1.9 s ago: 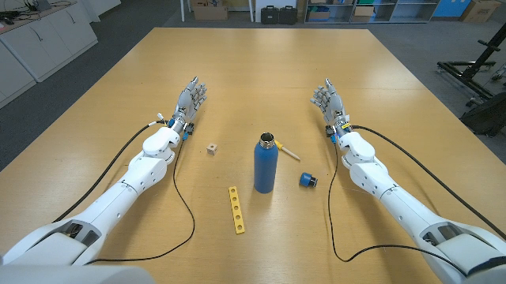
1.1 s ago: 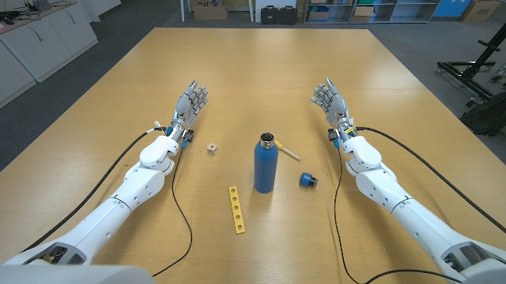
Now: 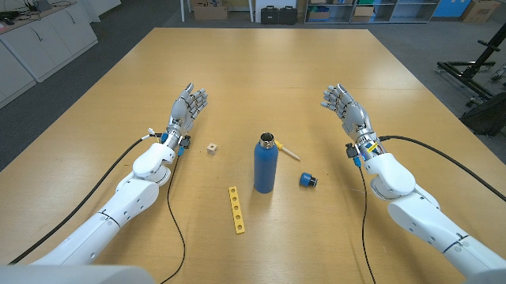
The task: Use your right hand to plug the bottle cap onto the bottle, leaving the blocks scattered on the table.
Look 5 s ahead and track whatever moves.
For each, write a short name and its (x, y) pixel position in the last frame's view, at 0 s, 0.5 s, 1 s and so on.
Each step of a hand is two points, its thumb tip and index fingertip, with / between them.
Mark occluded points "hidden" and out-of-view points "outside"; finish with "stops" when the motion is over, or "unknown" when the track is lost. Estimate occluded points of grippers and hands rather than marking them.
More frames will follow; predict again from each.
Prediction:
left robot hand: (191, 84)/(204, 90) (187, 80)/(202, 87) (188, 79)/(202, 85) (189, 79)/(203, 84) (189, 78)/(203, 83) (190, 77)/(205, 82) (193, 76)/(208, 82) (197, 75)/(211, 81) (200, 75)/(214, 81) stops
right robot hand: (338, 84)/(329, 86) (333, 90)/(329, 90) (331, 100)/(329, 97) (326, 113)/(327, 105) (317, 125)/(322, 113) (310, 137)/(318, 122) (306, 149)/(316, 133) (302, 162)/(314, 143) (300, 170)/(313, 151) (300, 173)/(311, 155) (300, 177)/(310, 159)

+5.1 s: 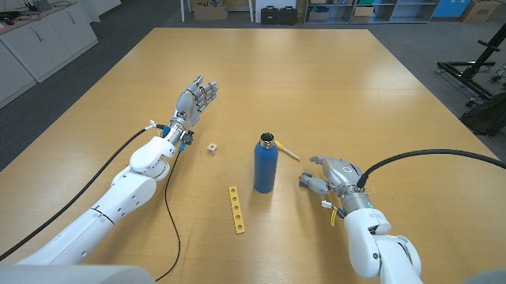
blue bottle cap: (308, 181) (308, 181) (308, 181) (308, 181) (308, 181) (308, 180) (310, 177) (311, 170) (312, 154) (310, 136) (307, 119)
right robot hand: (300, 177)/(310, 159) (300, 180)/(308, 162) (300, 183)/(307, 164) (300, 185)/(305, 166) (300, 187)/(305, 170) (301, 186)/(305, 170) (302, 184)/(306, 169) (303, 176)/(309, 162) (305, 158)/(312, 148) (304, 138)/(310, 130) (303, 119)/(306, 111)

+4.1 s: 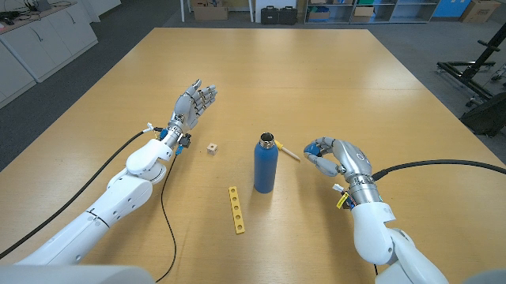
blue bottle cap: (312, 151) (309, 133) (306, 115) (304, 97) (290, 103) (276, 109) (268, 114) (268, 120) (267, 125) stops
right robot hand: (305, 154)/(312, 144) (304, 135)/(309, 126) (303, 115)/(305, 108) (301, 96)/(302, 89) (288, 103)/(288, 94) (276, 110)/(274, 99) (268, 117)/(266, 104) (268, 122)/(266, 109) (267, 128)/(266, 114) stops

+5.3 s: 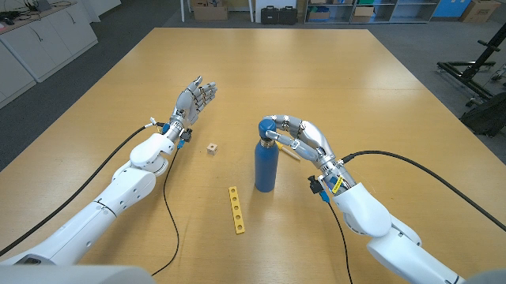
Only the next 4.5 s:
right robot hand: (266, 133)/(264, 119) (266, 134)/(264, 120) (266, 135)/(264, 120) (267, 136)/(263, 120) (267, 137)/(263, 120) (268, 136)/(263, 119) (274, 132)/(268, 115) (296, 116)/(284, 105) (317, 103)/(302, 100) (337, 93)/(320, 97)

